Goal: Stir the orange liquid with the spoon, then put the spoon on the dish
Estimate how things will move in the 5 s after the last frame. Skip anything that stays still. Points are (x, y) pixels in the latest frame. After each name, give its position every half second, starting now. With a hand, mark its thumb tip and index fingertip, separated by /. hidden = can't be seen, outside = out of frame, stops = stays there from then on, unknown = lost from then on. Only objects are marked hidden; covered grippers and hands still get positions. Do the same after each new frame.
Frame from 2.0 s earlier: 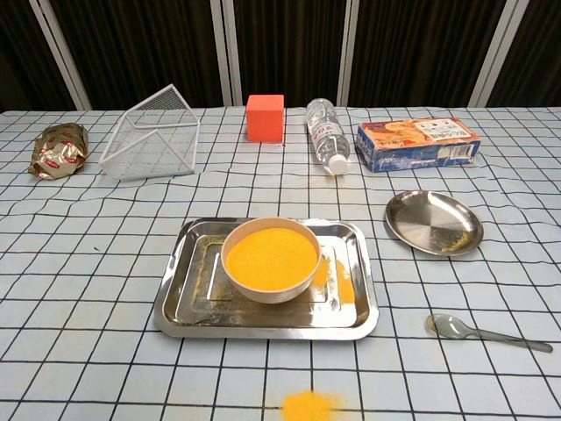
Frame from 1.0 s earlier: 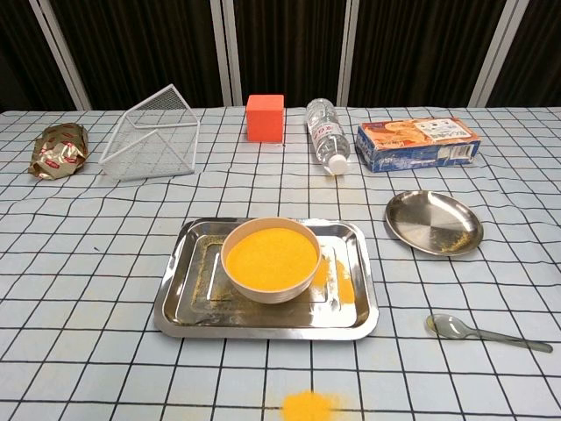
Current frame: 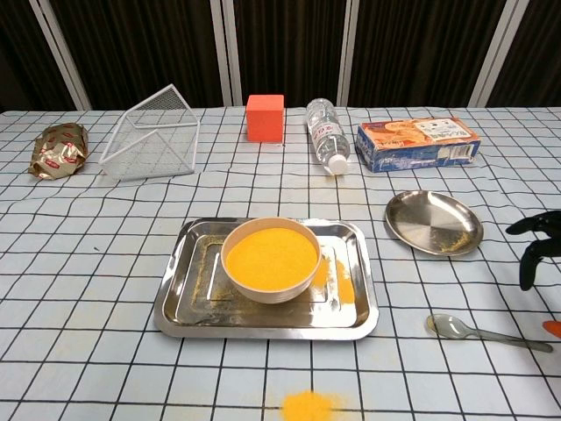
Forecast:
clear plastic spoon: (485, 333) (485, 333) (485, 333) (485, 333) (485, 332) (485, 334) (463, 301) (413, 235) (365, 233) (323, 247) (313, 251)
five-fingered robot hand: (544, 325)/(525, 289) (531, 342)/(512, 306) (529, 349)/(513, 316) (519, 354)/(508, 325) (518, 342)/(511, 328) (516, 342)/(514, 333) (496, 307)/(492, 298) (446, 239)/(443, 230) (399, 235)/(396, 227) (357, 250)/(354, 241) (346, 253)/(344, 243)

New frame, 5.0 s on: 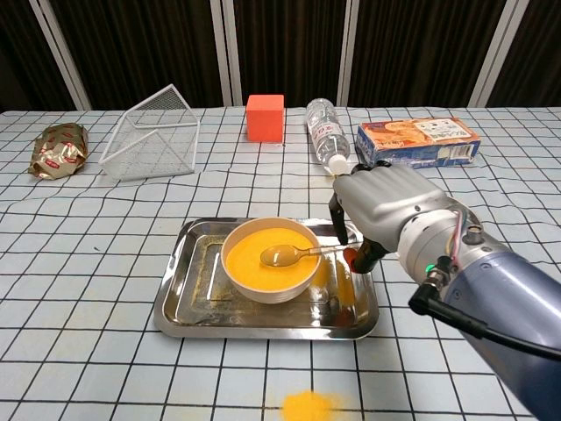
five-fingered robot hand: (346, 253)/(344, 243) (345, 244)/(343, 235) (345, 245)/(343, 236) (347, 251)/(336, 226) (361, 250)/(339, 203) (367, 244)/(353, 216) (362, 253)/(352, 228) (361, 252)/(354, 230) (359, 259)/(352, 239) (353, 257)/(349, 239) (349, 250)/(346, 239)

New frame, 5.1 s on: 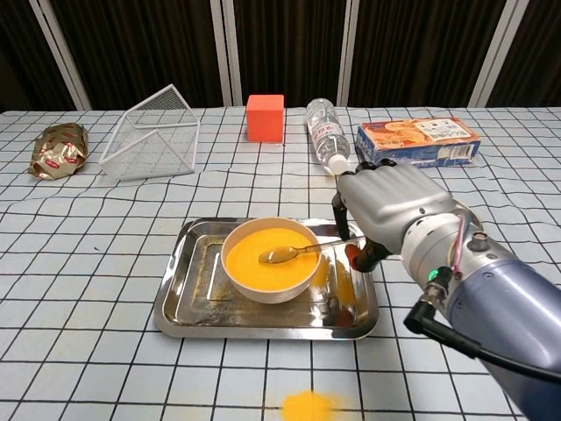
clear plastic spoon: (312, 247) (310, 249) (305, 247) (296, 241) (295, 227) (299, 221) (311, 225) (324, 229) (334, 235) (315, 228) (302, 232)
five-fingered robot hand: (348, 248)/(345, 239) (346, 240)/(344, 237) (341, 238)/(339, 236) (333, 233)/(330, 232) (330, 211)/(327, 210) (331, 199)/(326, 193) (342, 203)/(337, 196) (354, 208)/(349, 201) (366, 219)/(360, 212) (345, 211)/(339, 204) (327, 215)/(322, 208)

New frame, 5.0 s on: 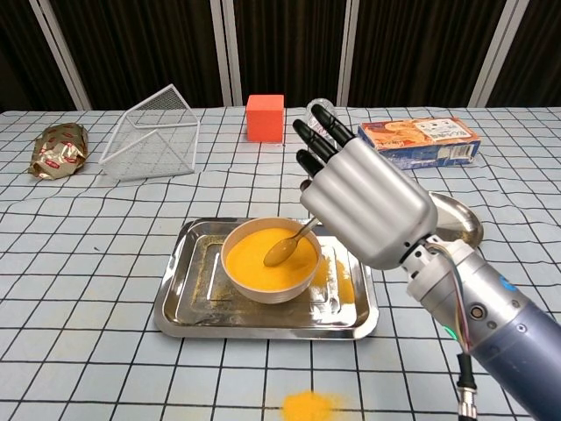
clear plastic spoon: (302, 232) (308, 238) (308, 240) (304, 237) (300, 232) (311, 239) (314, 238) (310, 232) (308, 229) (312, 208) (315, 208)
five-fingered robot hand: (327, 215)/(322, 208) (334, 224)/(329, 217) (333, 226)/(328, 219) (328, 221)/(323, 214) (323, 214)/(318, 207) (336, 224)/(331, 217) (338, 223)/(332, 216) (330, 212)/(325, 205) (326, 207)/(321, 200) (332, 183)/(327, 177) (334, 186)/(329, 180)

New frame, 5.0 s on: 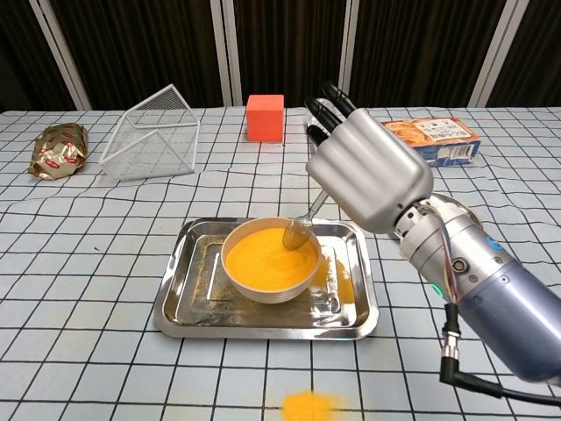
clear plastic spoon: (315, 208) (313, 205) (304, 225) (298, 235) (300, 233) (306, 214) (308, 208) (303, 202) (306, 206) (301, 225) (296, 232)
five-fingered robot hand: (334, 186)/(329, 180) (333, 183)/(328, 177) (327, 206)/(321, 200) (319, 222)/(314, 216) (321, 216)/(316, 210) (324, 187)/(319, 181) (325, 181)/(320, 175) (321, 176)/(316, 170) (325, 183)/(320, 177) (325, 205)/(320, 199) (321, 211)/(315, 205)

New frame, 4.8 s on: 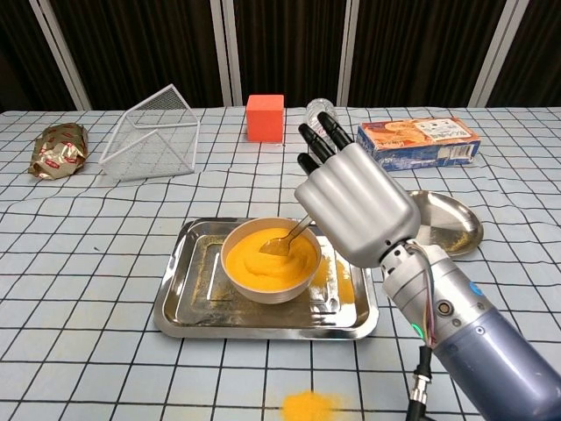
clear plastic spoon: (295, 232) (296, 232) (299, 201) (295, 219) (298, 228) (302, 230) (303, 217) (302, 207) (318, 221) (316, 224) (306, 217)
five-fingered robot hand: (320, 212)/(315, 206) (322, 210)/(316, 203) (324, 176)/(319, 170) (319, 195)/(314, 189) (322, 205)/(316, 199) (325, 207)/(320, 201) (326, 196)/(321, 189) (326, 185)/(321, 179) (344, 197)/(338, 191) (341, 202)/(335, 196) (330, 195)/(325, 189)

